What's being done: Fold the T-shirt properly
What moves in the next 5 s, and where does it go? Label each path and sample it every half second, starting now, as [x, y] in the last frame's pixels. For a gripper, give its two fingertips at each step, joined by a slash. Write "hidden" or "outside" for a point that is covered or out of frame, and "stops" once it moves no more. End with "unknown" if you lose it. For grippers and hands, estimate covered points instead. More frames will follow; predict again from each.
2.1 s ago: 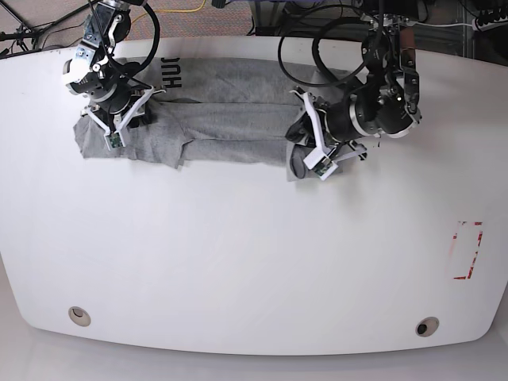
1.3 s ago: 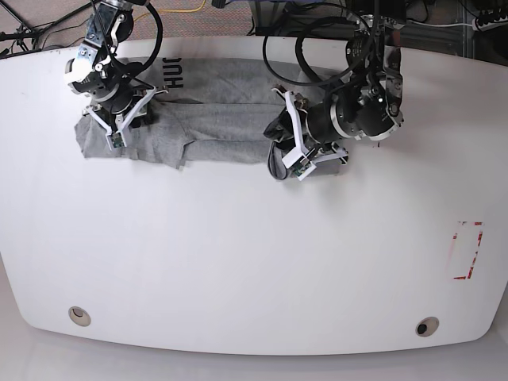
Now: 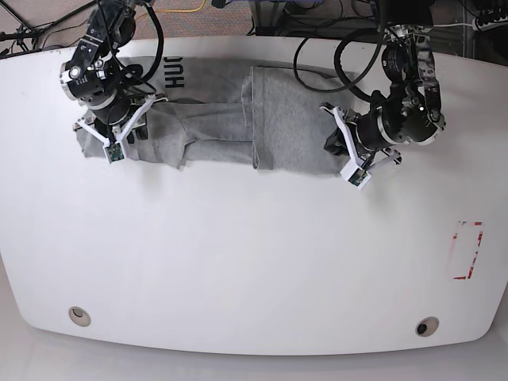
grey T-shirt with black lettering: [212, 113] [215, 113] [221, 113] [228, 113] [233, 113] [233, 113] [233, 112] [228, 114] [228, 118] [242, 125] [248, 132]
robot's left gripper: [329, 158]/[327, 157] [329, 139]/[328, 139] [338, 138]/[337, 138] [350, 140]/[349, 139] [353, 140]/[352, 139] [353, 140]/[352, 139] [353, 140]/[352, 139] [350, 139]/[349, 138] [337, 140]/[336, 139] [328, 142]/[327, 141] [309, 153]/[308, 152]
robot's right gripper: [143, 141]/[132, 143] [116, 141]/[75, 139] [91, 140]/[58, 131] [97, 124]/[70, 111] [121, 123]/[94, 112] [142, 125]/[115, 117] [129, 112]/[126, 112] [116, 115]/[114, 115] [125, 132]/[123, 132] [180, 140]/[178, 141] [220, 155]/[218, 155]

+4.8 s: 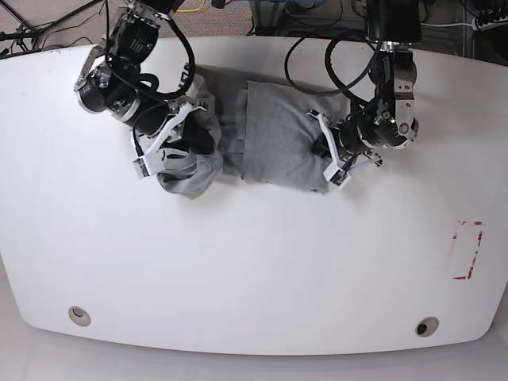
grey T-shirt with black lettering: [250, 131] [245, 134] [239, 136] [235, 136] [234, 134] [247, 139] [266, 145] [266, 145] [266, 145] stops
robot's left gripper: [318, 149]/[317, 148] [296, 154]/[295, 153] [277, 150]/[276, 149] [276, 150]/[275, 149] [277, 152]/[269, 148] [297, 163]/[278, 153] [354, 185]/[336, 177] [417, 188]/[400, 182] [446, 167]/[428, 162] [457, 161]/[440, 158] [455, 158]/[438, 155]
robot's right gripper: [207, 153]/[204, 154] [241, 153]/[239, 153] [251, 162]/[249, 163] [255, 161]/[242, 166] [275, 160]/[248, 177] [258, 157]/[230, 176] [238, 134]/[211, 153] [262, 113]/[237, 140] [320, 100]/[299, 131] [358, 109]/[339, 142] [303, 127]/[281, 158]

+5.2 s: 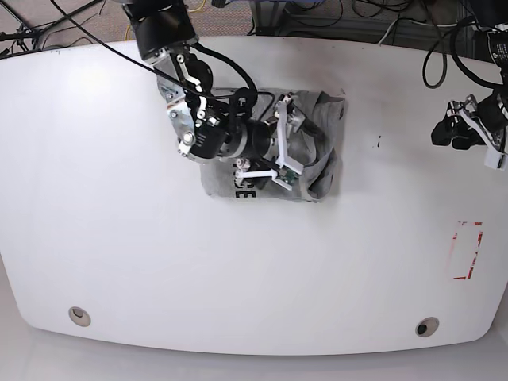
grey T-shirt with black lettering: [271, 144] [270, 144] [271, 144] [274, 144] [274, 144] [275, 145] [277, 148] [279, 151] [282, 151] [287, 149] [287, 149]
robot's left gripper: [455, 153]/[437, 149] [451, 158]/[432, 152] [387, 171]/[367, 155] [310, 152]/[299, 142] [285, 139]/[281, 136] [284, 132]/[281, 129] [289, 135]/[286, 132] [309, 177]/[306, 174] [311, 200]/[308, 197] [311, 223]/[303, 217] [295, 212]/[274, 202]
robot's right gripper: [315, 136]/[293, 166] [361, 182]/[339, 209] [294, 199]/[268, 227] [234, 196]/[229, 201] [224, 199]/[219, 203] [228, 189]/[224, 192] [230, 172]/[225, 176] [242, 131]/[238, 135] [271, 111]/[266, 114] [245, 135]/[240, 139] [202, 160]/[197, 164]

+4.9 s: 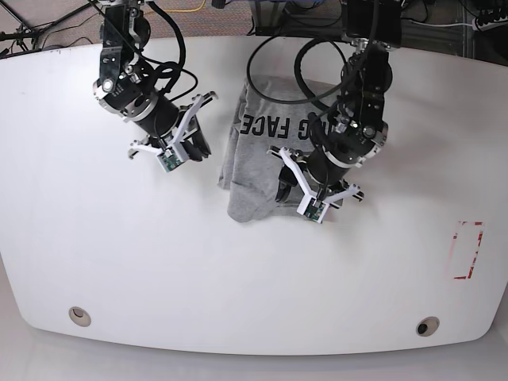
grey T-shirt with black lettering: [287, 149] [287, 149] [294, 155] [351, 157] [423, 159] [469, 155] [497, 149] [503, 146] stops
robot's left gripper: [300, 215]/[281, 206] [285, 185]/[259, 173] [302, 178]/[277, 168] [367, 180]/[343, 169] [442, 183]/[420, 173] [485, 174]/[465, 164] [501, 171]/[483, 159] [501, 202]/[482, 186] [429, 202]/[404, 191] [383, 132]/[356, 120] [351, 58]/[323, 46]
robot's right gripper: [209, 157]/[204, 161] [192, 161]/[186, 165] [193, 161]/[187, 164] [194, 160]/[189, 163] [197, 158]/[191, 162] [197, 158]/[192, 161] [197, 156]/[191, 160] [171, 170]/[166, 172] [145, 169]/[140, 170] [138, 103]/[133, 104] [133, 53]/[128, 54]

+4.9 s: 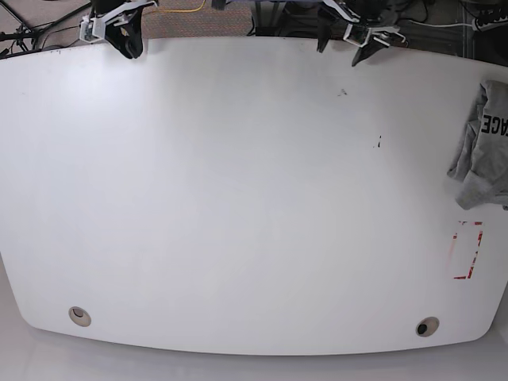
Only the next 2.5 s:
robot's left gripper: [356, 70]/[328, 58] [340, 15]/[317, 6] outside outside outside [355, 1]/[339, 0]
robot's right gripper: [136, 61]/[131, 62] [138, 24]/[133, 24] outside [184, 0]/outside outside outside

